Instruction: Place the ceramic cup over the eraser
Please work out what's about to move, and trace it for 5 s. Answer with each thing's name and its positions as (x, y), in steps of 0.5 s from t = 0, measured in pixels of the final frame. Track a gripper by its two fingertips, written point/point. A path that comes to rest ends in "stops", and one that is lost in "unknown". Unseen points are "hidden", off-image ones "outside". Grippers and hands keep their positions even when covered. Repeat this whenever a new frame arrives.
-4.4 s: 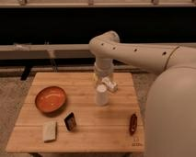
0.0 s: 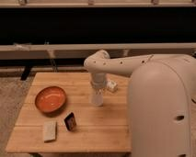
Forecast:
white ceramic cup: (97, 96) (97, 96) (97, 96) (97, 96) (97, 96) (97, 96) (97, 96) (96, 97) (96, 97) (93, 98) (90, 100)
robot's right gripper: (94, 96)/(102, 92) (94, 95)/(97, 94) (91, 95)/(96, 92) (89, 97)/(104, 87) (89, 95)/(105, 84) (89, 95)/(105, 84) (87, 95)/(101, 84) (86, 98)/(100, 87) (89, 96)/(96, 91) (91, 93)/(93, 92) (88, 94)/(89, 93)

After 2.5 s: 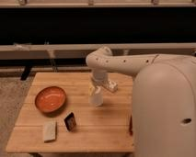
white ceramic cup: (97, 96) (97, 96) (96, 97) (96, 97) (93, 98) (90, 100) (81, 104) (75, 109) (69, 112) (66, 114) (66, 116)
robot's right gripper: (89, 95)/(105, 84) (87, 95)/(101, 84) (86, 98)/(100, 87) (89, 96)/(96, 91) (91, 93)/(93, 92) (88, 94)/(89, 93) (78, 99)/(79, 98) (70, 103)/(71, 101) (64, 106)/(65, 104) (62, 108)/(63, 106) (60, 114)/(66, 107)

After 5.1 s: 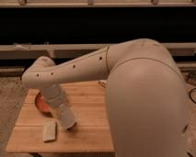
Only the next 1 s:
white ceramic cup: (66, 117) (69, 115) (69, 120)
robot's right gripper: (60, 115)/(66, 106) (58, 119)/(71, 101) (58, 118)/(72, 100)

